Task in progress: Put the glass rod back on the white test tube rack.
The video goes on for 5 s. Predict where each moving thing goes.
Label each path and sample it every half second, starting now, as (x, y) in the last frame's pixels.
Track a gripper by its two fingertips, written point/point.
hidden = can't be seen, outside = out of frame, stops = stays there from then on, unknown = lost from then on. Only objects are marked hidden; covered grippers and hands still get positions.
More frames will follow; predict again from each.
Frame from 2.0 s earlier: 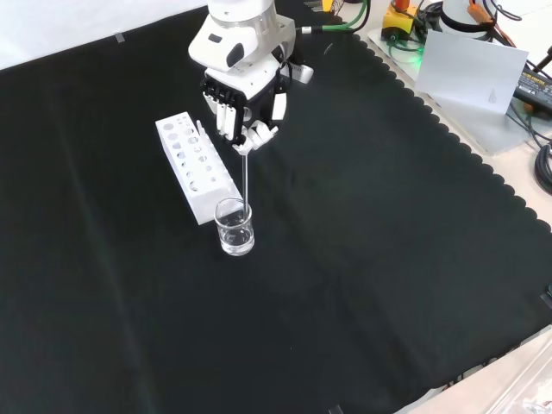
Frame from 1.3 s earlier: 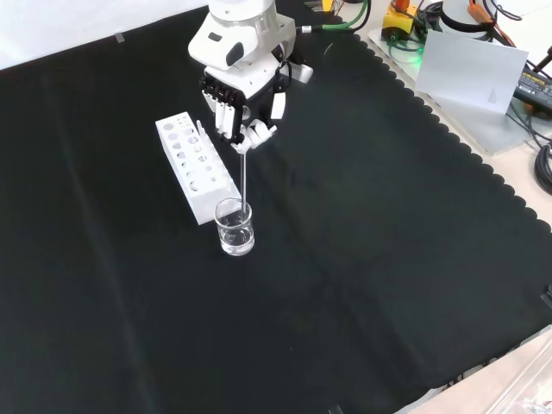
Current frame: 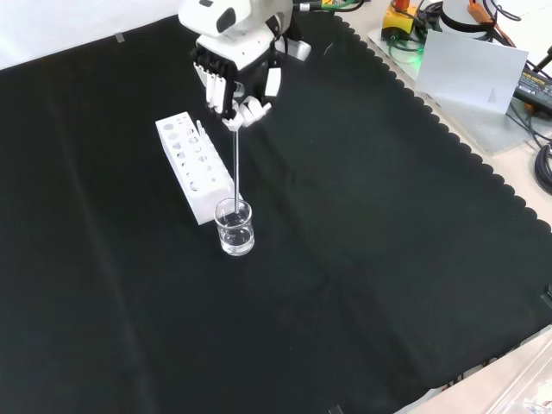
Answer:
glass rod: (236, 161) (229, 146) (216, 137) (205, 127) (199, 115) (195, 101) (191, 88) (198, 86) (205, 88) (205, 94) (206, 100)
white and black robot gripper: (232, 128)/(241, 124) (226, 110)/(234, 106) (211, 100)/(220, 96) (200, 89)/(209, 86) (194, 76)/(203, 73) (190, 61)/(199, 58) (187, 46)/(196, 43) (195, 45)/(204, 42) (201, 48)/(210, 44) (201, 55)/(210, 51) (201, 61)/(210, 58)

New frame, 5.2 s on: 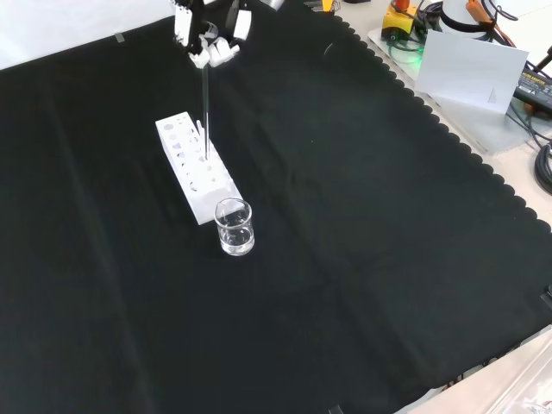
glass rod: (206, 103) (204, 111) (205, 112) (205, 115) (203, 117) (204, 126) (205, 134) (206, 140) (206, 145) stops
white and black robot gripper: (201, 65)/(210, 61) (199, 75)/(207, 71) (199, 76)/(208, 73) (199, 79)/(208, 76) (197, 82)/(207, 78) (198, 92)/(207, 88) (199, 102)/(208, 98) (201, 112)/(209, 108) (202, 120)/(210, 116) (200, 124)/(209, 119) (199, 126)/(208, 122)

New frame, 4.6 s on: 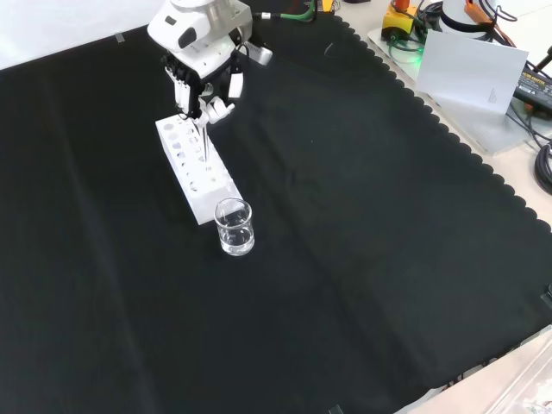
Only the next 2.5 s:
white and black robot gripper: (200, 124)/(209, 120) (199, 127)/(208, 122) (195, 127)/(210, 122) (189, 126)/(214, 117) (188, 116)/(213, 107) (188, 106)/(213, 97)

